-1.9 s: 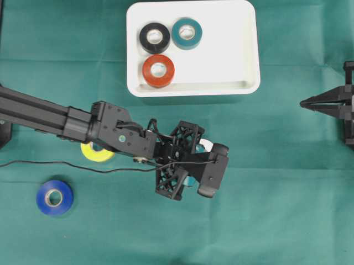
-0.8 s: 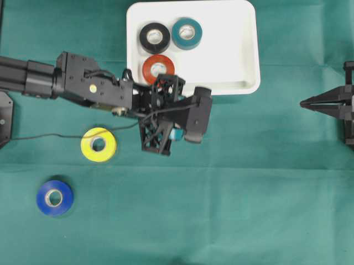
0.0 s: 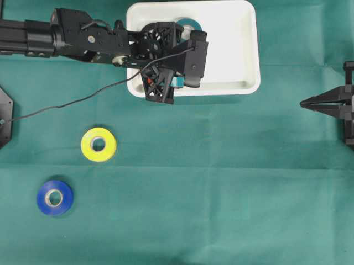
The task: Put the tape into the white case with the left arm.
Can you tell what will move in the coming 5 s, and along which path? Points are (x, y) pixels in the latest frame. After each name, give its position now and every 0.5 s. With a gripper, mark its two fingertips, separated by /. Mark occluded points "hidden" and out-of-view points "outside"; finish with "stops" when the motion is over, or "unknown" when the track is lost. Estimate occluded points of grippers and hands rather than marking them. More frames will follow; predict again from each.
robot's left gripper: (192, 68)/(190, 78) (193, 69)/(191, 80) (191, 59)/(187, 92) (169, 72)/(162, 106) (124, 80)/(117, 115) (90, 94)/(84, 130) (68, 94)/(62, 131) (65, 96)/(59, 132) (61, 127)/(46, 161) (55, 146)/(35, 178) (64, 153)/(44, 183)

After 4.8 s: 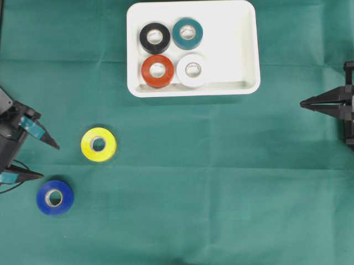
blue tape roll: (55, 198) (55, 198) (55, 198) (55, 198) (56, 197) (57, 197) (71, 187) (101, 164) (132, 139) (170, 109) (208, 79)
robot's left gripper: (59, 148)/(39, 179) (66, 164)/(46, 194) (75, 174)/(55, 203) (76, 174)/(56, 202) (80, 176)/(62, 203) (72, 186)/(66, 194) (69, 187)/(63, 196) (89, 171)/(84, 180) (138, 119)/(137, 130) (184, 83)/(184, 94) (217, 55)/(218, 65)

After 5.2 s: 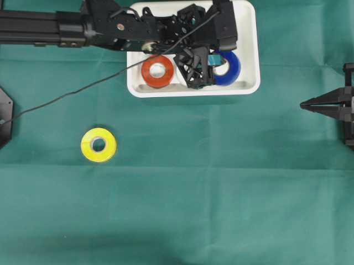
blue tape roll: (223, 68) (224, 67) (226, 60) (223, 57) (223, 54) (224, 53) stops
robot's left gripper: (224, 50)/(225, 59) (225, 48)/(226, 59) (221, 39)/(226, 71) (191, 48)/(195, 82) (150, 64)/(151, 99) (112, 74)/(112, 109) (79, 81)/(77, 117) (69, 85)/(66, 121) (69, 98)/(63, 134) (85, 108)/(78, 141) (102, 123)/(93, 155)

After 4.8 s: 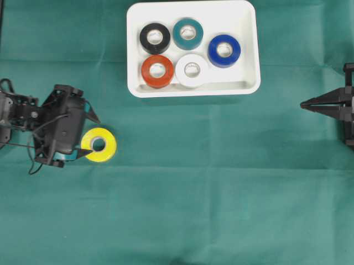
yellow tape roll: (98, 145) (98, 145) (98, 145) (98, 145) (94, 148) (103, 141) (139, 114) (180, 85) (213, 70) (220, 69) (229, 69)
robot's left gripper: (99, 121)/(90, 153) (106, 122)/(96, 153) (107, 118)/(98, 148) (105, 130)/(102, 138) (100, 135)/(97, 143) (101, 129)/(98, 138) (142, 96)/(141, 105) (184, 65)/(184, 74) (217, 50)/(217, 59) (226, 49)/(226, 58) (225, 38)/(224, 71)

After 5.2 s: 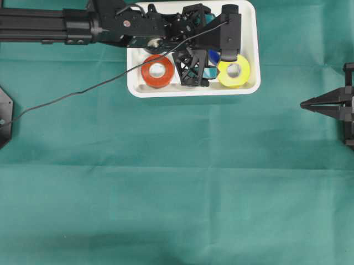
robot's left gripper: (221, 38)/(220, 72) (192, 51)/(190, 86) (156, 71)/(153, 107) (129, 82)/(128, 117) (121, 83)/(121, 118) (113, 82)/(112, 118) (91, 81)/(91, 118) (76, 81)/(77, 117) (62, 81)/(62, 118) (53, 80)/(52, 117) (50, 81)/(49, 118)

